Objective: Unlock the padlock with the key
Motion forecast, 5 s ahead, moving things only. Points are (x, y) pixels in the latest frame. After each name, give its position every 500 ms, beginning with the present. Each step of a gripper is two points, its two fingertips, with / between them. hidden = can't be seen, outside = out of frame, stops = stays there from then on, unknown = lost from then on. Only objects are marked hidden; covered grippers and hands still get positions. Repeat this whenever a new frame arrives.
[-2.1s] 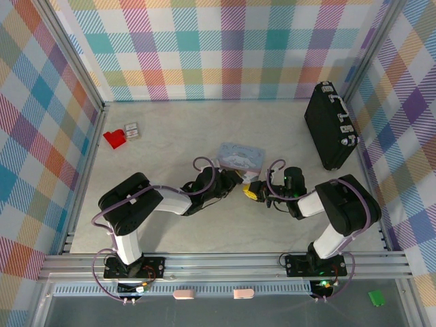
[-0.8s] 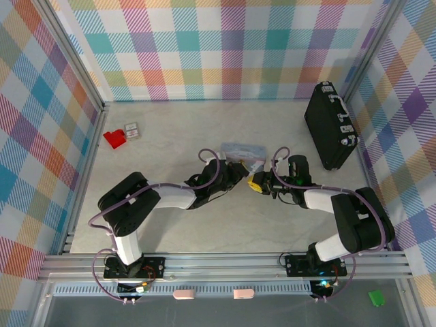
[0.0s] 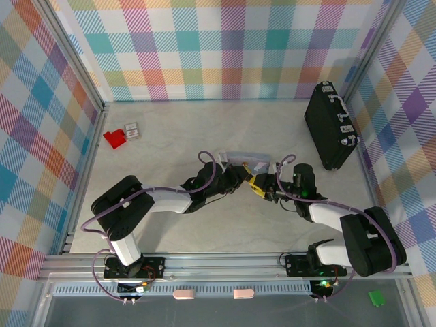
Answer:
blue and pink cartoon tin box: (247, 164) (247, 163) (247, 164) (248, 165) (248, 165) (248, 165) (248, 164) (248, 164) (242, 166) (234, 168) (232, 169)
small black padlock: (249, 176) (249, 180) (249, 182) (249, 183) (250, 184) (250, 184) (251, 183) (251, 183) (244, 187) (235, 190) (231, 191)
small silver key on a ring: (253, 183) (256, 186) (257, 187) (257, 190) (257, 192) (257, 192) (257, 190) (257, 189) (248, 192) (238, 195) (235, 197)
robot's left gripper: (249, 174)/(250, 173) (250, 177)/(250, 175) (250, 179)/(251, 177) (251, 181)/(251, 180) (251, 182)/(252, 180) (251, 181)/(251, 180) (250, 181)/(251, 179) (250, 180)/(251, 179) (246, 189)/(247, 188) (231, 186)/(232, 185) (229, 187)/(230, 186)
robot's right gripper: (250, 180)/(252, 185) (252, 176)/(254, 180) (255, 178)/(256, 182) (258, 188)/(261, 193) (257, 190)/(259, 194) (257, 190)/(257, 191) (256, 188)/(257, 188) (255, 184)/(255, 185) (257, 183)/(262, 187) (240, 199)/(247, 194) (233, 202)/(239, 196)

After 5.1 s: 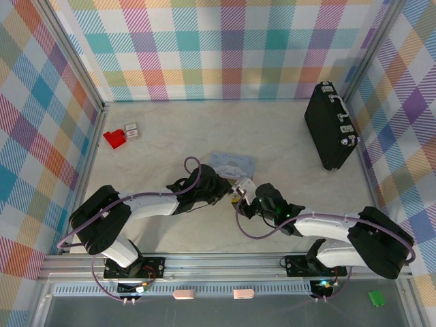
small silver key on a ring: (234, 197) (233, 196) (237, 197) (240, 199) (236, 200) (234, 199) (232, 197) (225, 194) (222, 192) (223, 191) (233, 189)
robot's left gripper: (229, 187)/(230, 186) (229, 187)/(231, 186) (229, 188)/(230, 186) (227, 191)/(234, 186) (213, 165)/(226, 162) (210, 167)/(223, 165) (210, 166)/(221, 164) (209, 167)/(219, 163) (209, 168)/(218, 164) stops
robot's right gripper: (233, 200)/(238, 194) (234, 195)/(234, 194) (233, 196)/(233, 196) (242, 196)/(242, 196) (242, 193)/(247, 193) (237, 192)/(244, 193) (235, 191)/(242, 192) (229, 190)/(236, 190) (226, 185)/(232, 186) (229, 186)/(230, 186) (237, 184)/(237, 184)

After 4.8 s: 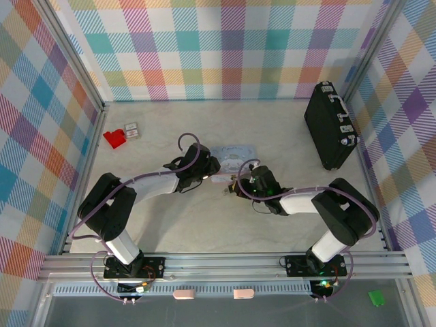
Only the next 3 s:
small silver key on a ring: (227, 191) (243, 185) (236, 191) stops
robot's left gripper: (206, 169)/(215, 165) (208, 170)/(217, 165) (191, 172)/(204, 168) (142, 168)/(164, 163) (134, 166)/(157, 164) (137, 164)/(159, 161) (137, 163)/(160, 161)
robot's right gripper: (236, 185)/(236, 186) (242, 181)/(242, 182) (248, 191)/(250, 191) (261, 181)/(277, 181) (290, 168)/(312, 169) (289, 159)/(311, 160) (288, 158)/(310, 158)

